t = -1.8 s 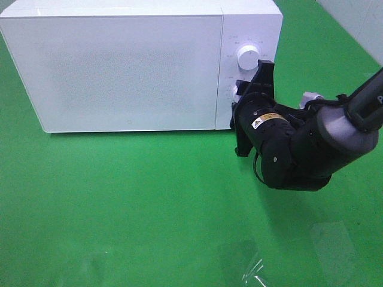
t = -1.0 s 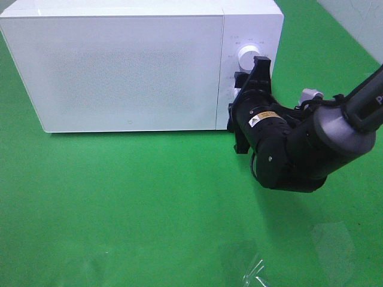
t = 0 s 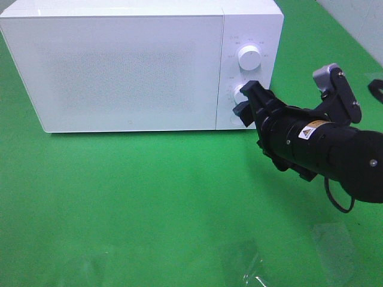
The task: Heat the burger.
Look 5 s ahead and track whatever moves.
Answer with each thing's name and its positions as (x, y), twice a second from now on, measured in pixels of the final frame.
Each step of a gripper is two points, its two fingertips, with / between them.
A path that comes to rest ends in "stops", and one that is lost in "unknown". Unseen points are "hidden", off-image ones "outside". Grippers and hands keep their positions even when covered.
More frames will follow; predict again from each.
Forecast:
black robot gripper: (238, 109)/(261, 141) (240, 152)/(251, 187) (264, 171)/(271, 208) (336, 173)/(343, 196) outside outside outside outside outside outside outside

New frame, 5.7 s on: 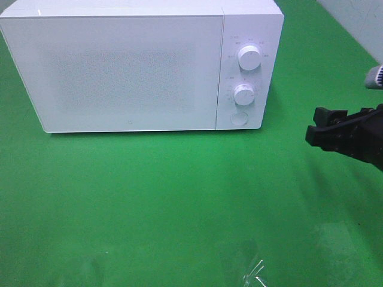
white microwave door: (119, 74) (119, 74) (119, 74) (119, 74) (119, 74) (119, 74) (119, 74) (119, 74) (118, 75) (118, 77) (113, 84)
black robot gripper: (317, 114)/(328, 115) (274, 124)/(281, 126) (238, 113)/(245, 115) (238, 132)/(241, 136) (247, 129)/(247, 133) (246, 135)/(247, 139) (242, 120)/(242, 125) (238, 118)/(239, 123) stops

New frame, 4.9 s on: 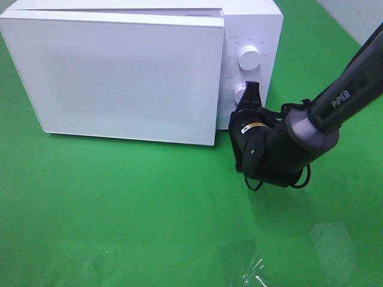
white microwave door: (118, 78) (93, 111) (64, 137) (51, 145) stops
black robot gripper: (237, 117)/(238, 121) (237, 117)/(238, 121) (237, 117)/(238, 121) (239, 123)/(239, 127) (239, 143)/(240, 148) (232, 171)/(236, 175) (241, 182)/(245, 181) (246, 165)/(249, 161) (245, 151)/(238, 129) (238, 134)/(220, 95) (205, 117)/(189, 80)

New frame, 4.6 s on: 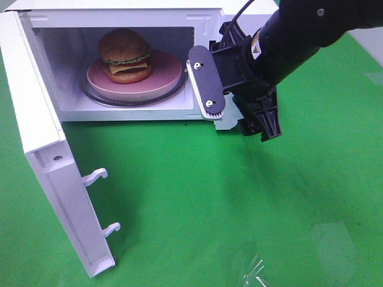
pink plate: (134, 75) (134, 75) (134, 75) (134, 75) (134, 75) (134, 75) (139, 75) (140, 76) (141, 84) (144, 91) (147, 97)
burger: (125, 56) (125, 56) (125, 56) (125, 56) (125, 56) (125, 56) (131, 57) (133, 60) (131, 67) (132, 73) (134, 79)
black robot gripper: (232, 127)/(214, 87) (199, 117)/(184, 80) (175, 115)/(164, 77) (159, 112)/(151, 77) (149, 108)/(144, 77) (148, 104)/(144, 81) (150, 99)/(148, 88) (151, 99)/(150, 93) (156, 106)/(154, 99) (163, 112)/(161, 106) (172, 118)/(170, 111)

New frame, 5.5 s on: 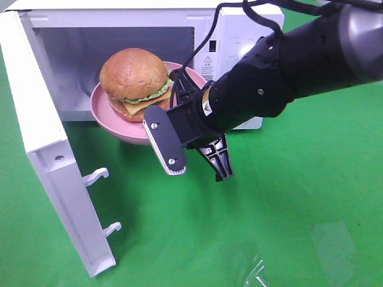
pink plate: (150, 103) (184, 112) (220, 122) (261, 139) (307, 145) (353, 137) (374, 137) (378, 146) (382, 155) (382, 177) (382, 188)
burger: (136, 84) (171, 90) (208, 96) (250, 110) (297, 114) (347, 108) hidden hidden hidden hidden hidden
black robot gripper: (181, 124)/(178, 117) (223, 133)/(220, 126) (266, 145)/(264, 136) (314, 163)/(313, 154) (361, 169)/(360, 159) outside outside outside (378, 181)/(378, 172) (370, 198)/(370, 190) (368, 204)/(368, 197)

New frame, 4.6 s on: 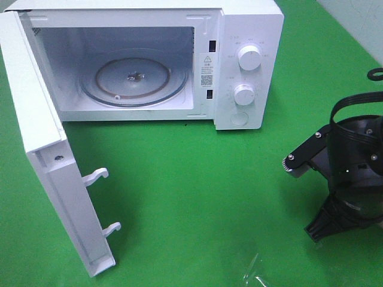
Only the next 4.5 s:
pink plate: (382, 182) (382, 188) (382, 188) (382, 192) stops
black robot gripper: (368, 203)/(368, 195) (368, 204)/(368, 197) (364, 202)/(364, 194) (360, 212)/(363, 193) (355, 218)/(355, 189) (347, 210)/(326, 176) outside outside outside outside

